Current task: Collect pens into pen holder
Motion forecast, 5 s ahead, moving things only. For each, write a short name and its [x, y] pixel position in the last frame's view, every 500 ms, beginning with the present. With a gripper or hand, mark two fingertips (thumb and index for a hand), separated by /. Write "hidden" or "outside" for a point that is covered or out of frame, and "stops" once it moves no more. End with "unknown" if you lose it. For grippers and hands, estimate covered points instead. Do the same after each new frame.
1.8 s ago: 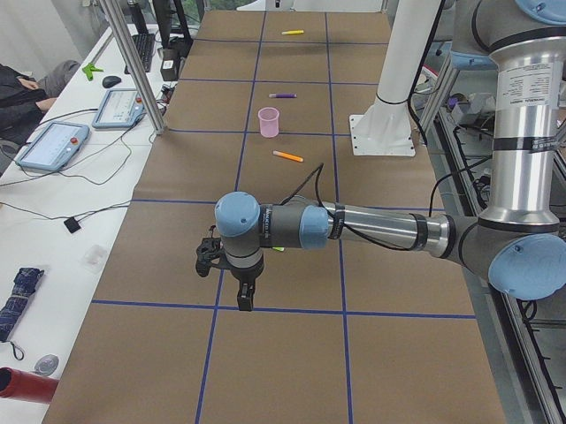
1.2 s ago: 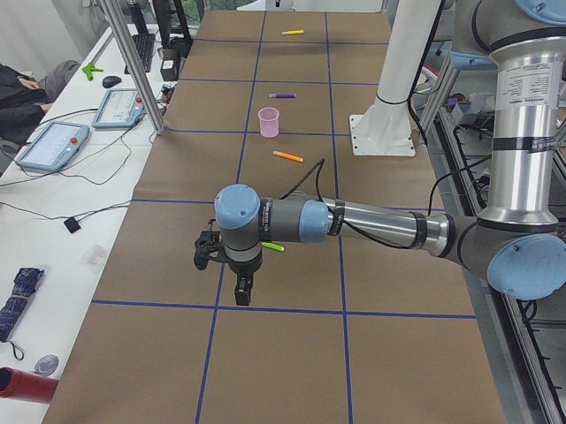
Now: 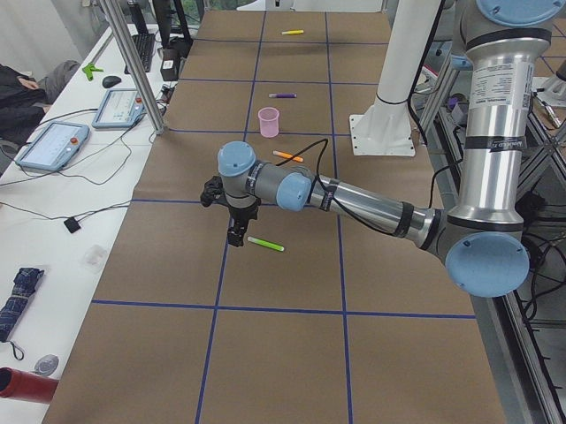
green pen: [266, 244] [266, 244] [266, 244] [266, 244] [266, 244] [266, 244] [266, 244] [266, 244] [266, 244] [266, 243] [266, 232]
robot's left gripper: [239, 245]/[252, 221] [252, 234]/[261, 212] [256, 241]/[264, 220] [254, 247]/[261, 227] [255, 247]/[262, 229] [255, 247]/[262, 232] [256, 246]/[261, 235] [257, 246]/[261, 236] [257, 246]/[261, 238] [258, 243]/[260, 240] [256, 229]/[257, 225]

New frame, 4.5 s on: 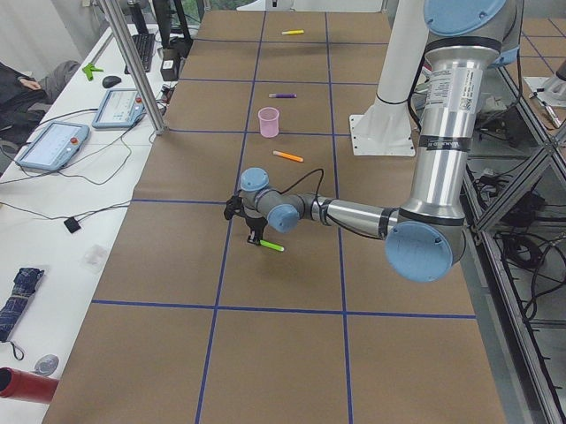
green pen: [266, 244] [266, 233] [254, 205] [241, 176] [234, 163] stops
robot's left gripper: [258, 244]/[260, 240] [256, 231]/[258, 227] [239, 197]/[241, 193] [230, 171]/[231, 167] [225, 160]/[226, 156] stops
robot's right gripper: [274, 9]/[275, 3] [275, 10]/[275, 4] [276, 11]/[277, 5] [279, 16]/[278, 9] [283, 22]/[281, 15] [286, 27]/[284, 20] [288, 31]/[286, 24] [289, 33]/[287, 26] [291, 35]/[288, 29] stops

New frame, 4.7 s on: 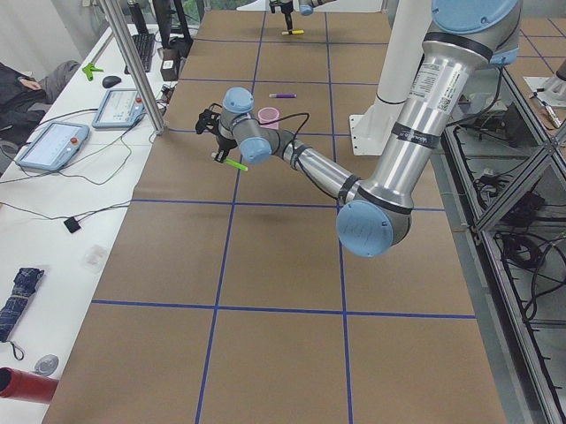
green pen: [230, 162] [230, 162] [230, 162] [230, 162] [230, 162] [230, 162] [230, 162] [231, 157] [238, 136] [244, 116] [254, 105]
yellow pen: [293, 33] [293, 33] [293, 33] [293, 33] [293, 33] [293, 33] [292, 32] [288, 31] [276, 26] [264, 21] [257, 19]
robot's left gripper: [221, 162]/[223, 158] [221, 162]/[223, 158] [221, 162]/[223, 158] [221, 162]/[223, 158] [221, 162]/[223, 158] [221, 162]/[223, 158] [221, 162]/[223, 158] [221, 158]/[222, 155] [215, 134]/[217, 131] [230, 113]/[232, 110] [249, 101]/[251, 98]
robot's right gripper: [290, 36]/[289, 32] [289, 36]/[288, 33] [289, 36]/[288, 33] [290, 36]/[288, 33] [289, 36]/[288, 33] [289, 35]/[288, 33] [288, 35]/[288, 33] [285, 34]/[285, 33] [275, 30]/[274, 29] [261, 24]/[261, 23] [252, 21]/[251, 20]

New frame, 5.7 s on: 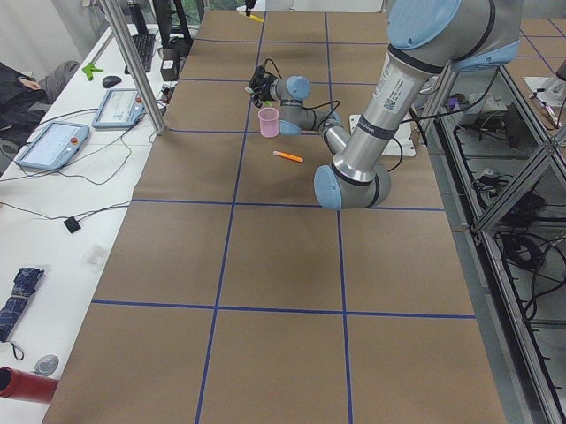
green pen: [259, 98] [262, 105] [264, 112] [267, 119] hidden hidden hidden [268, 122] hidden hidden hidden
yellow pen: [251, 17] [251, 16] [251, 16] [251, 16] [245, 11] [240, 8] [239, 11] [238, 15] [241, 27] [245, 42] [249, 57]
robot's left gripper: [252, 95]/[253, 91] [252, 102]/[254, 98] [253, 106]/[255, 103] [255, 109]/[259, 100] [253, 107]/[261, 91] [243, 115]/[251, 98] [259, 120]/[264, 103] [269, 128]/[275, 114] [275, 138]/[281, 124] [275, 148]/[282, 135] [277, 154]/[284, 140]
robot's right gripper: [247, 18]/[246, 17] [247, 18]/[246, 17] [247, 18]/[246, 17] [246, 17]/[246, 17] [240, 13]/[239, 12] [233, 5]/[232, 4] [231, 2]/[230, 2] [233, 13]/[232, 13] [239, 34]/[238, 34] [243, 48]/[242, 48] [245, 55]/[244, 54]

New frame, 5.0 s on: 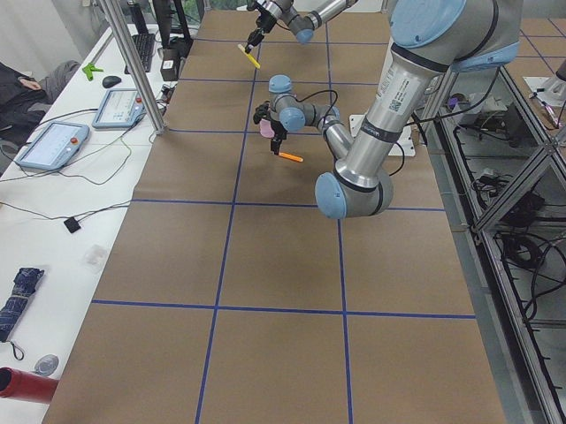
yellow pen: [249, 57] [250, 58] [250, 59] [250, 59] [250, 59] [250, 59] [250, 58] [250, 60] [250, 62] [251, 69] [256, 85]
orange pen: [288, 156] [288, 156] [288, 156] [288, 156] [288, 156] [289, 156] [289, 155] [280, 146] [272, 137] [266, 131] [262, 131]
robot's left gripper: [277, 154]/[284, 140] [280, 156]/[286, 144] [281, 157]/[286, 147] [279, 159]/[284, 150] [280, 159]/[284, 151] [281, 159]/[284, 153] [282, 157]/[284, 154] [282, 153]/[283, 150] [271, 138]/[272, 135] [254, 129]/[256, 127] [248, 130]/[250, 127]
robot's right gripper: [245, 54]/[244, 54] [246, 57]/[245, 57] [246, 58]/[245, 58] [247, 58]/[246, 58] [247, 58]/[246, 58] [247, 58]/[246, 58] [247, 57]/[246, 57] [247, 56]/[246, 56] [246, 55]/[245, 55] [251, 71]/[250, 71] [259, 91]/[257, 90]

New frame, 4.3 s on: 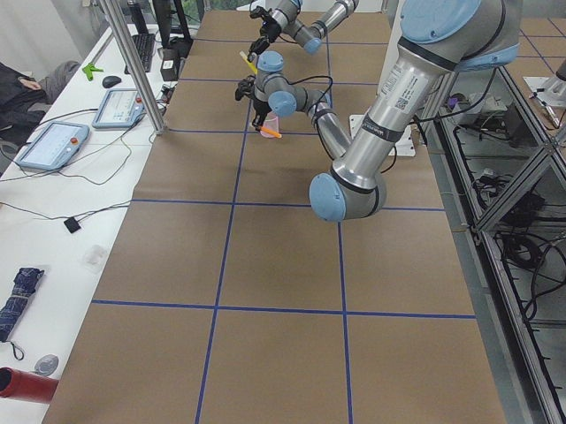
yellow pen: [249, 64] [254, 80] [260, 96] [264, 111] [267, 116] stops
orange pen: [267, 131] [263, 131] [259, 131] [255, 130] [249, 121] [247, 112] [250, 104] [253, 96] [259, 96] stops
hand on the right: [37, 84]/[41, 88] [31, 81]/[34, 86] [25, 79]/[26, 84] [19, 76]/[19, 82] [19, 76]/[19, 82] [20, 76]/[21, 82] [23, 75]/[24, 81] [26, 74]/[27, 80] [17, 79]/[12, 86] stops
robot's left gripper: [259, 131]/[261, 129] [249, 129]/[251, 127] [248, 131]/[250, 128] [247, 130]/[249, 128] [243, 126]/[245, 123] [234, 108]/[236, 105] [232, 97]/[234, 94] [245, 94]/[246, 90] [252, 95]/[254, 92] stops
robot's right gripper: [247, 61]/[246, 61] [257, 86]/[256, 85] [259, 96]/[257, 95] [261, 101]/[259, 100] [267, 98]/[260, 93] [263, 87]/[260, 80] [263, 78]/[264, 69] [266, 81]/[269, 71] [268, 88]/[270, 77] [269, 96]/[270, 86] [271, 99]/[272, 88]

